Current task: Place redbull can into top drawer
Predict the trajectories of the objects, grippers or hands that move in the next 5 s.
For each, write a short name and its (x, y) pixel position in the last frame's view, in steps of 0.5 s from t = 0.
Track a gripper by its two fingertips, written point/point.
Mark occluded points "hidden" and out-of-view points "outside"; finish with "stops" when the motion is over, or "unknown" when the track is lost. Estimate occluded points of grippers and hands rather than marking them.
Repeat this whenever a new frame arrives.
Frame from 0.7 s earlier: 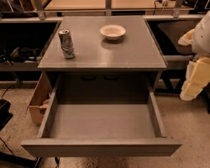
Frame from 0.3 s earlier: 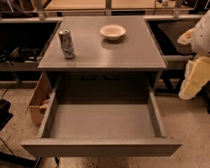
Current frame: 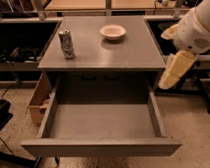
slim silver Red Bull can: (67, 44) (67, 44) (67, 44) (67, 44) (67, 44) (67, 44) (67, 44) (65, 44) (63, 43) (60, 42) (57, 42)
robot gripper: (162, 86)/(162, 36) (131, 72)/(139, 29) (114, 64)/(126, 26) (104, 59)/(119, 26) (94, 57)/(110, 27) (81, 54)/(95, 29) (67, 51)/(80, 30) (55, 47)/(66, 32) (52, 44)/(61, 33) (49, 42)/(58, 32) (44, 44)/(55, 31)

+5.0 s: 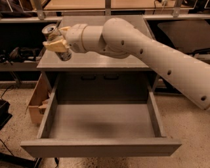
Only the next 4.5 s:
slim silver Red Bull can: (57, 42) (63, 58) (70, 75) (80, 89) (91, 98) (91, 97) (92, 97) (93, 102) (93, 104) (93, 104)
robot gripper: (44, 44)/(55, 31) (50, 59)/(61, 46) (58, 76)/(69, 64) (69, 91)/(79, 80) (82, 99)/(90, 89) (82, 99)/(90, 89) (82, 98)/(91, 88) (81, 105)/(94, 84) (81, 110)/(97, 79) (80, 110)/(96, 78)

